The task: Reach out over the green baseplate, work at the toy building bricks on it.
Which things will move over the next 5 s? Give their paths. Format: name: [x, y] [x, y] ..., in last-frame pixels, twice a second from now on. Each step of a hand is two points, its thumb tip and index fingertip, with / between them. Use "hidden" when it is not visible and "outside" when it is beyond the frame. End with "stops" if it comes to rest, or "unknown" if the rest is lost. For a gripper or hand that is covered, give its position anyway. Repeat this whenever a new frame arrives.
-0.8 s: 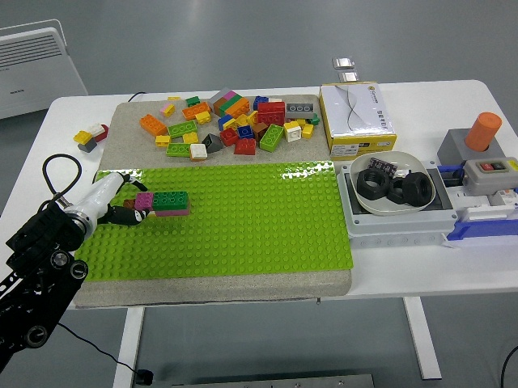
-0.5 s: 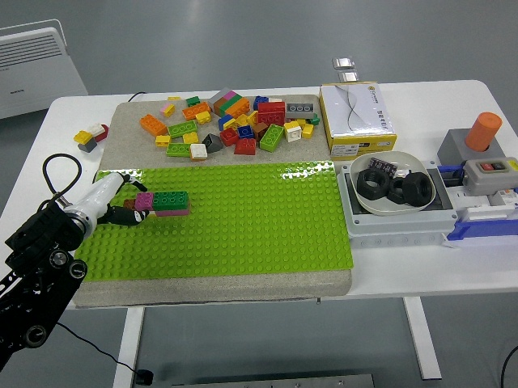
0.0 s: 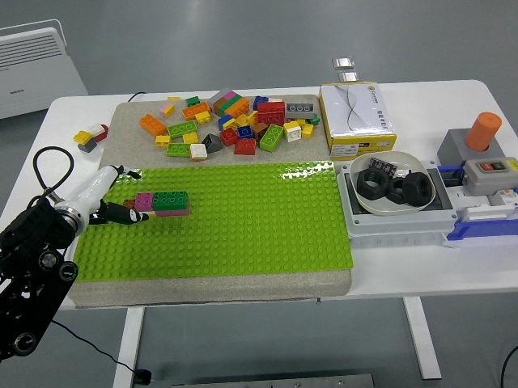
white and black robot hand: [148, 217]/[141, 177] [159, 215]/[143, 185] [169, 213]/[144, 193] [170, 216]/[145, 197] [169, 216]/[145, 198] [162, 206]/[139, 189] [128, 206]/[112, 183] [89, 223]/[86, 188] [93, 218]/[92, 188] [88, 216]/[91, 195] [80, 212]/[87, 196]

